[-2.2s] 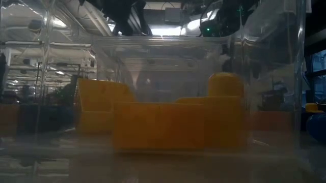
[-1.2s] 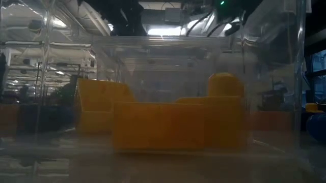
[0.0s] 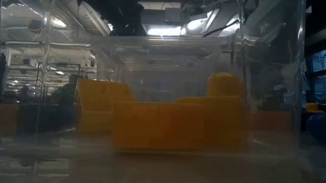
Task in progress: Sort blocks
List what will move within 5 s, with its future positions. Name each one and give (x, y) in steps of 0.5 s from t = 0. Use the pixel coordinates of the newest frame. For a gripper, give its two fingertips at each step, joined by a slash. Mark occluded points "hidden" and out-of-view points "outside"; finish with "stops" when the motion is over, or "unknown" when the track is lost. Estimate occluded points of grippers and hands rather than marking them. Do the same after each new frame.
robot's right gripper: (253, 95)/(257, 97) (253, 105)/(261, 109) (250, 115)/(258, 118) (255, 119)/(259, 121) (256, 120)/(258, 121) (254, 118)/(257, 121) (260, 100)/(260, 101) (276, 97)/(269, 97) (279, 100)/(270, 99) (273, 114)/(265, 110) (265, 111)/(263, 109)

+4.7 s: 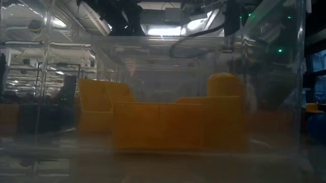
robot's right gripper: (270, 114)/(263, 109) (263, 110)/(263, 110) (263, 111)/(261, 109) (266, 108)/(262, 104) (268, 109)/(265, 106) (269, 113)/(266, 110) (264, 117)/(261, 112) (260, 114)/(260, 113) (259, 104)/(259, 104) (261, 73)/(261, 73) (260, 79)/(257, 76)

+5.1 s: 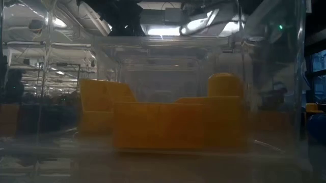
red block: hidden hidden hidden hidden hidden hidden hidden (239, 51) (195, 15) (174, 46) (166, 99)
robot's left gripper: (141, 45)/(147, 42) (141, 45)/(147, 42) (141, 45)/(147, 42) (140, 47)/(146, 44) (140, 47)/(146, 44) (140, 47)/(146, 44) (140, 47)/(146, 44) (140, 44)/(146, 41) (128, 36)/(134, 32) (79, 42)/(81, 32) (63, 60)/(60, 52)
robot's right gripper: (260, 86)/(256, 81) (267, 106)/(260, 100) (263, 117)/(257, 108) (261, 122)/(255, 112) (255, 115)/(254, 114) (258, 104)/(258, 104) (267, 85)/(267, 85) (247, 43)/(247, 43) (194, 10)/(194, 10) (175, 28)/(175, 28) (174, 31)/(175, 36)

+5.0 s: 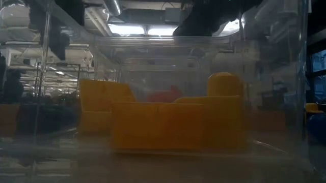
red block: (166, 99) (166, 99) (168, 99) (170, 99) (172, 99) stops
robot's left gripper: (63, 60)/(60, 52) (55, 88)/(65, 82) (60, 106)/(72, 103) (61, 106)/(75, 103) (63, 104)/(78, 100) (62, 104)/(76, 101) (62, 107)/(77, 104) (64, 113)/(78, 112) (66, 108)/(76, 106) (62, 95)/(72, 92) (78, 49)/(86, 38)
robot's right gripper: (174, 31)/(175, 36) (173, 31)/(175, 36) (173, 31)/(175, 36) (173, 31)/(175, 36) (173, 31)/(175, 36) (173, 31)/(175, 36) (173, 31)/(175, 36) (173, 31)/(175, 36) (174, 31)/(174, 34) (174, 30)/(174, 34) (183, 5)/(183, 8)

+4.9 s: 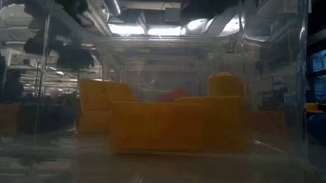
robot's left gripper: (72, 58)/(80, 48) (117, 26)/(121, 17) (143, 55)/(148, 48) (144, 59)/(148, 52) (143, 61)/(147, 54) stops
robot's right gripper: (181, 9)/(181, 12) outside (220, 2)/(219, 4) (241, 40)/(242, 42) (244, 38)/(243, 41) (253, 50)/(247, 53) (277, 79)/(266, 82) (271, 91)/(261, 93) (272, 92)/(259, 93) (281, 100)/(257, 103) (281, 115)/(258, 117)

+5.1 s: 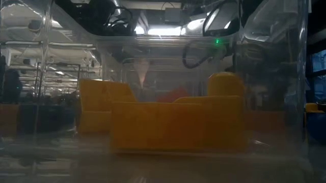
red block: (174, 100) (177, 99) (180, 98) (183, 98) (175, 101) stops
clear plastic bin: (165, 87) (167, 86) (169, 85) (171, 84) (168, 85) stops
robot's right gripper: (281, 115)/(259, 117) (282, 114)/(274, 115) (287, 114)/(279, 115) (274, 95)/(266, 97) (280, 65)/(274, 68) (297, 87)/(295, 92) (288, 96)/(288, 100) (291, 102)/(292, 106) (286, 109)/(287, 113) (275, 110)/(276, 115) (250, 110)/(250, 116)

